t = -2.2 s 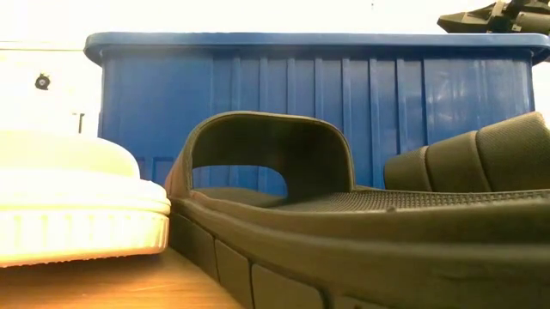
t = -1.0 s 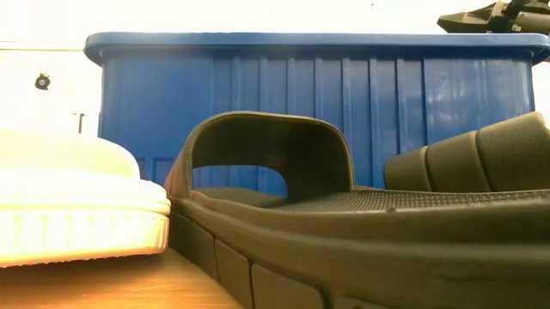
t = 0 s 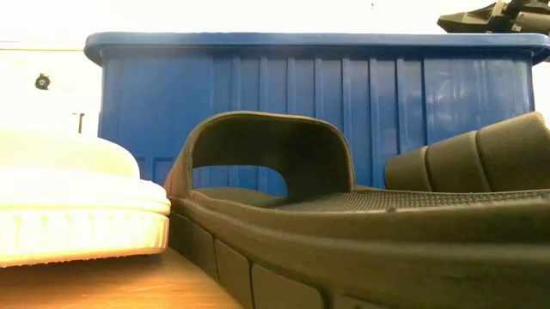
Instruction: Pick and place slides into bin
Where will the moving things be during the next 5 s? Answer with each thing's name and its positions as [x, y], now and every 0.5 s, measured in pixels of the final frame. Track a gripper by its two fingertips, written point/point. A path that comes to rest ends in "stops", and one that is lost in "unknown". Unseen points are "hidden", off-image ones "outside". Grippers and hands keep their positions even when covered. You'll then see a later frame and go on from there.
left gripper: outside outside outside outside [253, 17]/[244, 11] [267, 49]/[256, 45] [278, 81]/[265, 78] [272, 108]/[258, 104] [257, 119]/[244, 115] [241, 116]/[227, 112] [235, 121]/[222, 118]

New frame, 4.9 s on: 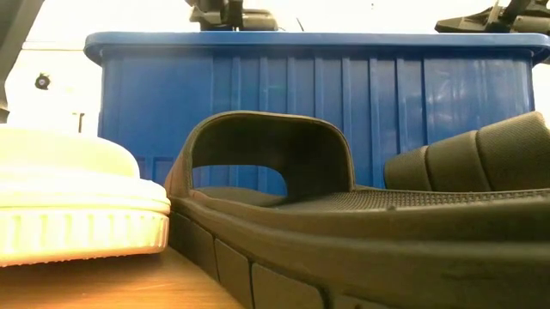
left gripper: [235, 117]/[222, 113] [236, 140]/[223, 135] [240, 159]/[227, 155] [242, 165]/[229, 161] [241, 166]/[230, 162] [240, 166]/[230, 162] [237, 161]/[225, 157] [224, 142]/[211, 137] [206, 111]/[192, 107] [198, 94]/[185, 90] outside

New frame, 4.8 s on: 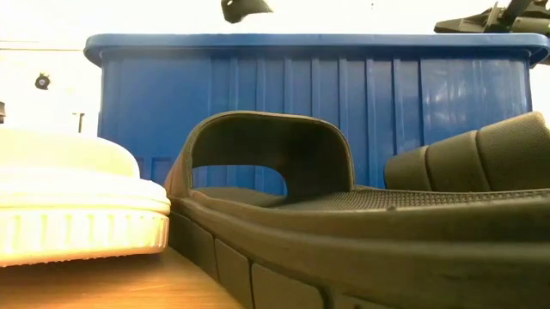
right gripper: [454, 66]/[445, 63] [455, 65]/[446, 62] [485, 53]/[474, 48] [479, 7]/[470, 4] outside outside outside outside outside outside [320, 19]/[311, 14]

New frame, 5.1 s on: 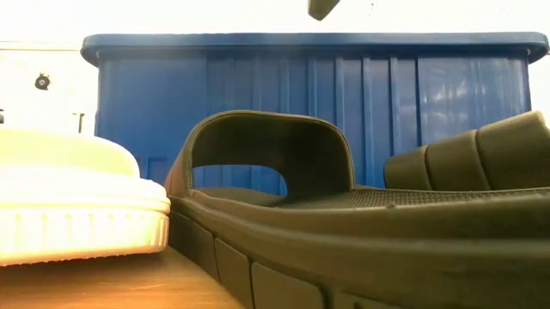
black slide sandal: [361, 227] [361, 227] [360, 226] [359, 221] [333, 158] [256, 43] hidden hidden hidden hidden hidden
right gripper: [320, 19]/[311, 14] [270, 63]/[250, 65] [273, 128]/[252, 119] [274, 167]/[254, 150] [267, 121]/[251, 106] outside outside outside outside outside outside

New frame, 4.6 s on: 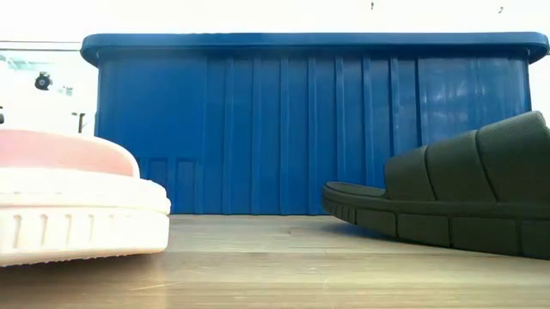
black slide sandal: hidden hidden hidden hidden [289, 2] [290, 9] [287, 24] [285, 42] [284, 56] hidden hidden
right gripper: outside outside outside outside outside outside [308, 30]/[301, 27] [304, 51]/[296, 48] [300, 75]/[293, 72] [297, 112]/[289, 109] [291, 138]/[283, 134]

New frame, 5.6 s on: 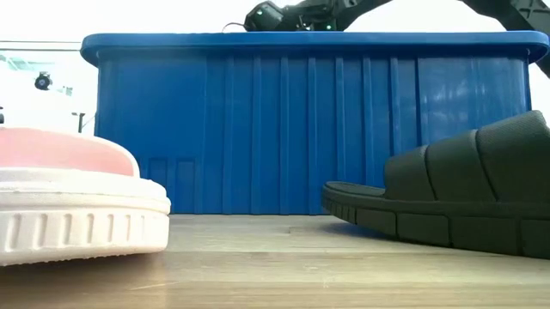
right gripper: [284, 151]/[276, 148] [283, 162]/[275, 159] [285, 169]/[277, 166] [291, 174]/[283, 171] [298, 179]/[290, 176] [304, 184]/[296, 180] [309, 187]/[300, 183] [311, 187]/[295, 183] [307, 185]/[290, 181] [296, 174]/[279, 170] [289, 166]/[272, 161]

